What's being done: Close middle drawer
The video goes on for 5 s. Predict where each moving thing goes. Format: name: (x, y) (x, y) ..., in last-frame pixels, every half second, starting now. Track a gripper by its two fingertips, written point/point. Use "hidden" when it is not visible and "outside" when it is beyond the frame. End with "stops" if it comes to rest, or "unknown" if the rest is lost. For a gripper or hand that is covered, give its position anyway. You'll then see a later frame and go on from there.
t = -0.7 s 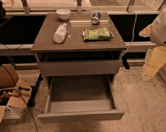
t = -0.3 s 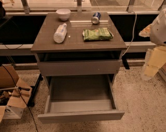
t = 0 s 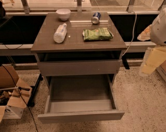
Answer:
robot gripper: (138, 38)/(142, 75) (133, 57)/(135, 72) (131, 66)/(132, 73) (128, 73)/(129, 78) (121, 85)/(122, 90) (114, 98)/(115, 101) (111, 105)/(111, 108) (108, 108)/(109, 111) (106, 112)/(107, 114) (104, 115)/(105, 118) (103, 117)/(104, 119)

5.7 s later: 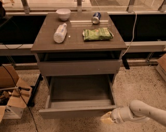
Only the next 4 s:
gray wooden drawer: (81, 96) (81, 95) (81, 92) (81, 89) (80, 86) (80, 84) stops
robot gripper: (101, 118)/(102, 120) (98, 112)/(99, 114) (97, 107)/(98, 109) (96, 101)/(97, 104) (95, 96)/(96, 98) (94, 92)/(95, 95) (94, 92)/(94, 95) (92, 87)/(90, 95) (92, 84)/(89, 99)

